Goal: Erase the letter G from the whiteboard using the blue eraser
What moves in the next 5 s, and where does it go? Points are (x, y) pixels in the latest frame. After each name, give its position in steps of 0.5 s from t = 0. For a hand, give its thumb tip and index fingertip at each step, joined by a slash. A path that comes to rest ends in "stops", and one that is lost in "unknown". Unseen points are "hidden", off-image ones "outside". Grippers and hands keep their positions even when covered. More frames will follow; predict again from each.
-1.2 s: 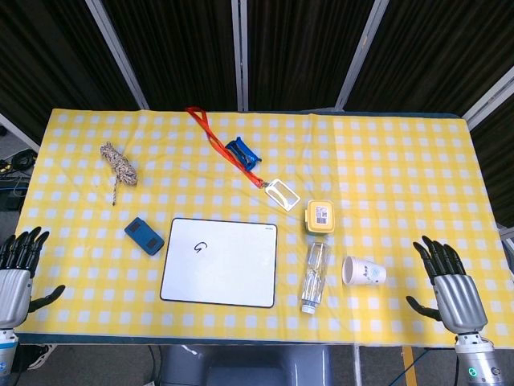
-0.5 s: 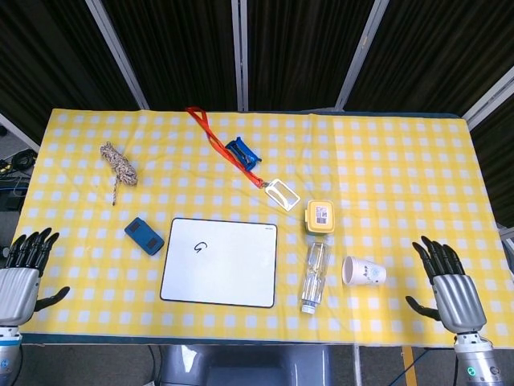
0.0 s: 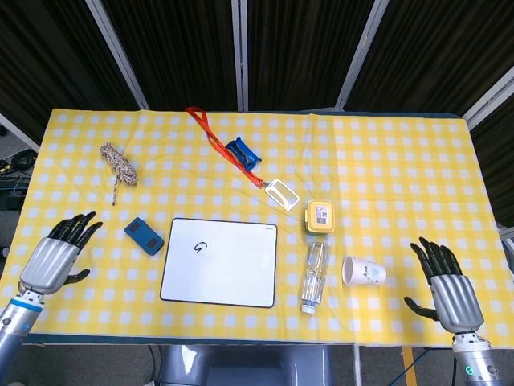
blue eraser: (145, 236) (145, 236) (145, 236) (147, 235) (154, 233) (180, 237) (209, 250) (210, 253) (198, 247) (222, 258) (216, 249)
left hand: (88, 271)/(102, 223) (121, 258)/(142, 225) (138, 252)/(160, 222) (145, 248)/(161, 222) (154, 244)/(165, 223) (181, 247)/(191, 227) (211, 263)/(220, 241) (212, 265)/(221, 243) (200, 259)/(208, 237) (222, 269)/(233, 248) (218, 260)/(227, 238)

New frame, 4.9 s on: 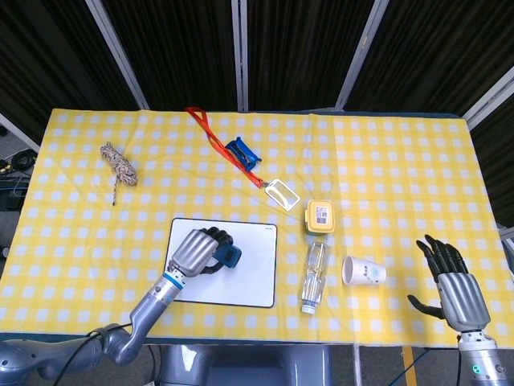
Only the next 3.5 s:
blue eraser: (221, 252) (195, 236) (222, 254) (206, 249) (168, 232) (147, 232) (138, 244) (144, 244)
left hand: (222, 263)/(232, 241) (198, 248)/(206, 226) (223, 265)/(233, 244) (208, 260)/(217, 239) (171, 243)/(178, 222) (150, 244)/(156, 222) (143, 257)/(148, 234) (133, 263)/(131, 220)

